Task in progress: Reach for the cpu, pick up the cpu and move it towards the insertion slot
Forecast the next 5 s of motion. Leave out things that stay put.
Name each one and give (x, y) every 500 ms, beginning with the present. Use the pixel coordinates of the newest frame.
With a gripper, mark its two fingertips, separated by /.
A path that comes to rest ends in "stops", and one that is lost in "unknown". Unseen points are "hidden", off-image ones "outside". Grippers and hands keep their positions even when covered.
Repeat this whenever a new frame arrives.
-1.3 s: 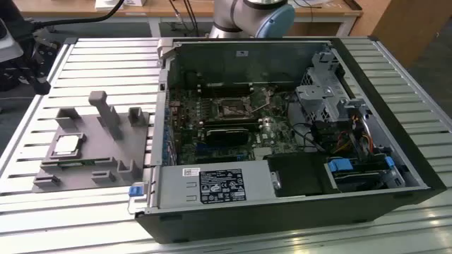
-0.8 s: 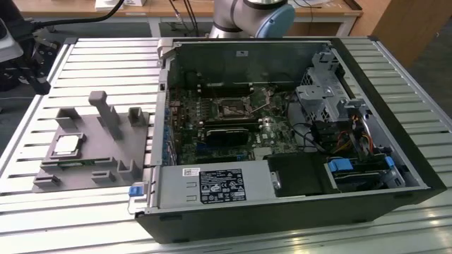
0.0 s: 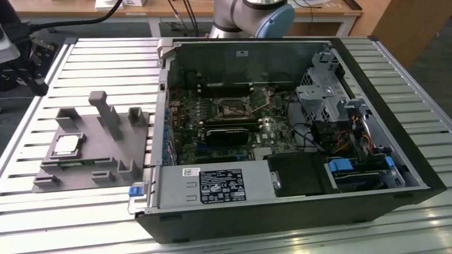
black two-finger gripper: (39, 95)/(44, 93) (38, 98)/(44, 97) (37, 102)/(43, 101) (36, 105)/(42, 104) (31, 109)/(48, 107) (27, 112)/(55, 110) (24, 116)/(61, 112) (25, 119)/(62, 116) (27, 123)/(64, 119) (30, 126)/(66, 123) (32, 130)/(67, 127)

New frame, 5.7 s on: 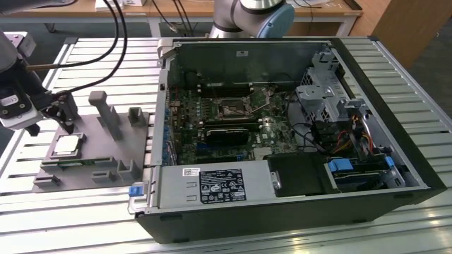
black two-finger gripper: (35, 135)/(70, 132) (38, 137)/(72, 134) (40, 139)/(74, 137) (42, 142)/(76, 139) (43, 143)/(76, 140) (44, 143)/(76, 141) (45, 144)/(77, 142) (45, 145)/(78, 142) (46, 146)/(79, 143) stops

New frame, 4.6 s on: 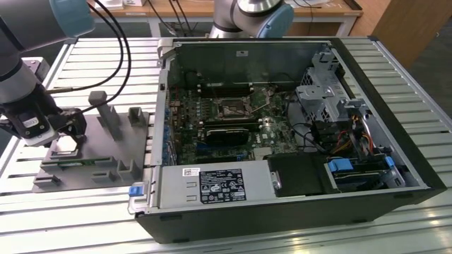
silver square CPU: (66, 144) (66, 144) (66, 144) (66, 144) (66, 143) (64, 142) (63, 140) (61, 139) (60, 138) (58, 136) (56, 134)
black two-finger gripper: (48, 147)/(79, 144) (49, 147)/(79, 144) (51, 147)/(78, 145) (54, 147)/(77, 145) (54, 147)/(77, 144) (52, 145)/(76, 143) (51, 144)/(75, 141) (49, 142)/(74, 139) (48, 141)/(73, 138) (46, 140)/(71, 137) (45, 138)/(70, 135)

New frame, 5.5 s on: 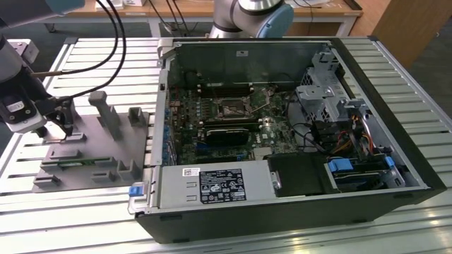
silver square CPU: (54, 132) (52, 129) (49, 126) (45, 123) (42, 118) (39, 114) (35, 110) (30, 105) (25, 99) (19, 93) (13, 87)
black two-finger gripper: (42, 135)/(69, 133) (40, 133)/(66, 131) (37, 130)/(64, 128) (33, 126)/(61, 124) (29, 122)/(58, 120) (25, 118)/(54, 116) (21, 113)/(51, 111) (15, 108)/(46, 106) (9, 103)/(42, 101) (4, 97)/(37, 95) (1, 91)/(31, 89)

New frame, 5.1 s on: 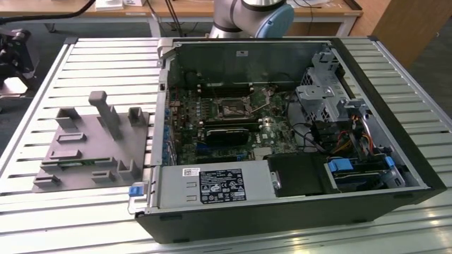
silver square CPU: (12, 86) (7, 80) (3, 74) (0, 69) (2, 65) (10, 64) (18, 64) (25, 64) (34, 64) (44, 63) (56, 63)
black two-finger gripper: (0, 90)/(30, 87) (0, 84)/(26, 81) (0, 78)/(21, 75) (0, 72)/(18, 70) (0, 68)/(18, 65) (0, 67)/(29, 64) (4, 67)/(38, 64) (8, 66)/(45, 64) (18, 66)/(54, 64) (29, 66)/(64, 64) (41, 65)/(75, 64)

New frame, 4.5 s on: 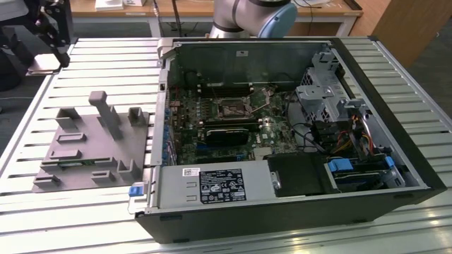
silver square CPU: (44, 63) (56, 63) (67, 63) (78, 62) (89, 62) (99, 61) (111, 61) (123, 61) (134, 61) (146, 60) (158, 60)
black two-finger gripper: (29, 66)/(64, 64) (41, 65)/(75, 64) (52, 65)/(85, 64) (63, 65)/(96, 63) (73, 65)/(106, 63) (84, 64)/(116, 63) (96, 64)/(128, 63) (108, 63)/(140, 63) (119, 63)/(150, 62) (131, 63)/(162, 62) (143, 63)/(174, 61)

